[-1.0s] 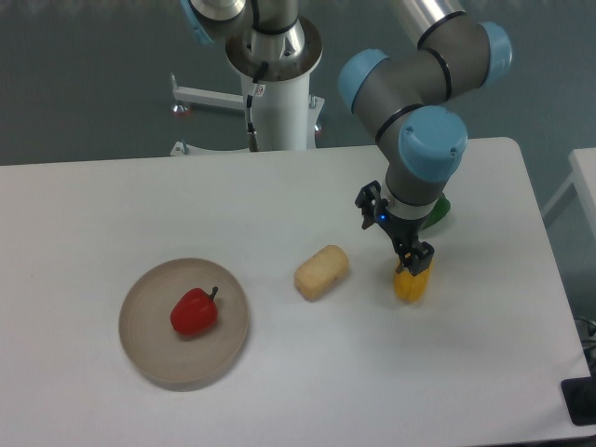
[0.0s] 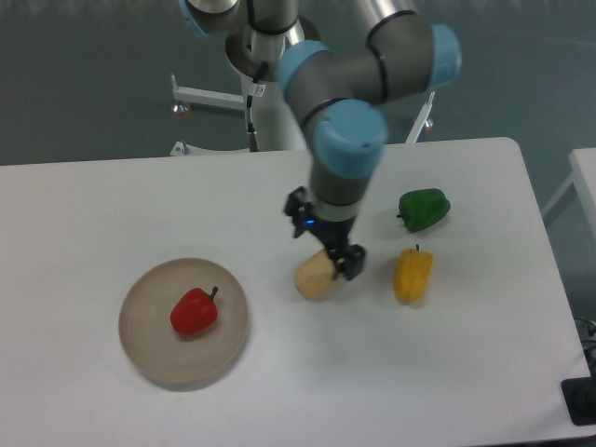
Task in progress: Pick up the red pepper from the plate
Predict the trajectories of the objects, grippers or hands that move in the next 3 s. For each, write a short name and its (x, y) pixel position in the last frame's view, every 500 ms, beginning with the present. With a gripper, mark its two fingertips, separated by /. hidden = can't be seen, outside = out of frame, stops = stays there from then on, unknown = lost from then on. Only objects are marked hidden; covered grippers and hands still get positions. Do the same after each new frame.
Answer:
red pepper: (194, 312) (194, 312) (194, 312) (194, 312) (234, 301) (285, 287) (319, 277)
gripper: (334, 276)/(296, 239) (253, 295)/(220, 256) (229, 307)/(199, 268) (216, 322)/(186, 286) (206, 324)/(193, 309) (244, 310)/(233, 300) (371, 271)/(358, 261)

